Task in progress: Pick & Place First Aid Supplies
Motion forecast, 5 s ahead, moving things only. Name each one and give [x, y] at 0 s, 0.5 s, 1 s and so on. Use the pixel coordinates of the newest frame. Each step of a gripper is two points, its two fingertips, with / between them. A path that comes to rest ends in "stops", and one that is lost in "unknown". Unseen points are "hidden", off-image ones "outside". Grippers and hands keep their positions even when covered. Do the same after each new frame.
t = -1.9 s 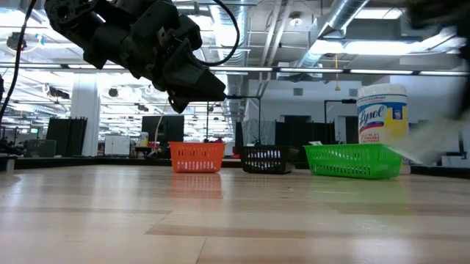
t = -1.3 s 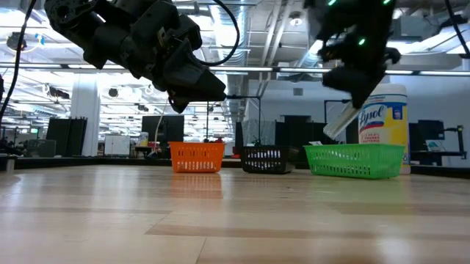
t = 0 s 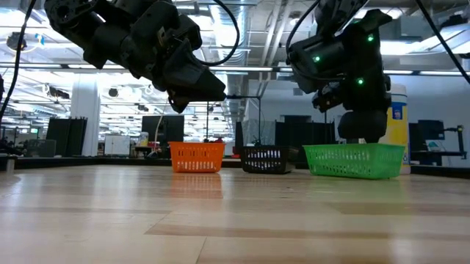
white first aid packet: [352, 151] [350, 157] [348, 162] stops
robot's left gripper: [225, 100]/[224, 93] [226, 103]/[226, 96] [225, 98]/[224, 91] [224, 97]/[224, 90] [223, 75]/[222, 66] [169, 21]/[164, 10] [143, 47]/[139, 39] [127, 47]/[121, 39] stops
robot's right gripper: [371, 146]/[372, 141] [361, 123]/[361, 118] [345, 85]/[344, 81] [348, 93]/[346, 89] [342, 95]/[341, 90] [341, 95]/[340, 90] [338, 96]/[338, 92] [337, 95]/[337, 91] [337, 80]/[338, 77] [372, 79]/[373, 80] [376, 60]/[374, 64]

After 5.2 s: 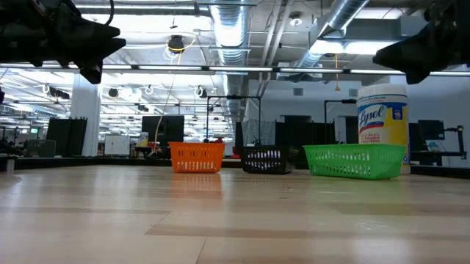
robot's left gripper: [126, 46]/[120, 38] [128, 55]/[123, 47] [131, 77]/[126, 70] [131, 99]/[126, 93] [131, 106]/[126, 101] [131, 104]/[127, 100] [132, 104]/[127, 99] [132, 103]/[127, 98] [133, 88]/[129, 82] [128, 47]/[123, 39] [124, 36]/[119, 27]
robot's right gripper: [377, 53]/[374, 57] [383, 60]/[377, 64] [369, 80]/[367, 83] stops

